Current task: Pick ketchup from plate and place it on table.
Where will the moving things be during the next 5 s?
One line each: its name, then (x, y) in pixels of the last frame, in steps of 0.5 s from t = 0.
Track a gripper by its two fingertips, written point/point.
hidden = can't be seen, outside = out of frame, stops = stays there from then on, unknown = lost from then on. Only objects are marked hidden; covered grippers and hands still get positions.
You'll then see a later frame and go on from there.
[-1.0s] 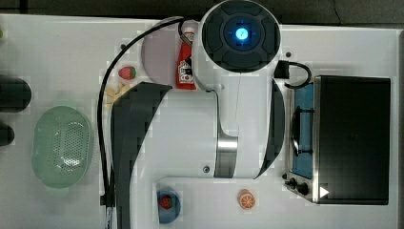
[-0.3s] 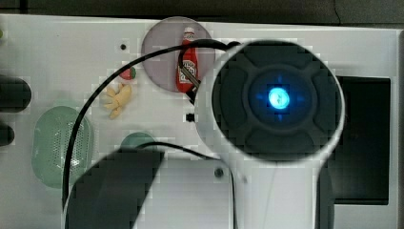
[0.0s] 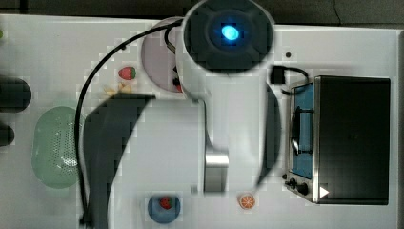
red ketchup bottle: (187, 63) hidden hidden hidden (187, 63) (185, 60) (187, 54) hidden hidden hidden (215, 113)
gripper: (225, 115)/(193, 85) (215, 96)/(185, 80) (210, 75)/(180, 68) (208, 72)/(181, 69) (206, 71)/(180, 68) (200, 72)/(181, 71) (201, 68)/(181, 67) (204, 56)/(182, 53) (214, 64)/(189, 57) (229, 118)/(205, 108) (226, 135)/(206, 127)

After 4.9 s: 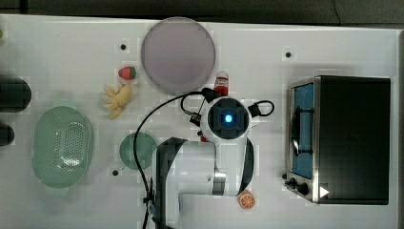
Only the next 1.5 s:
red ketchup bottle: (216, 111) (213, 120) (211, 125) (211, 125)
gripper: (226, 132)/(206, 124) (224, 140)/(200, 130) (227, 131)/(201, 117) (235, 117)/(205, 96)

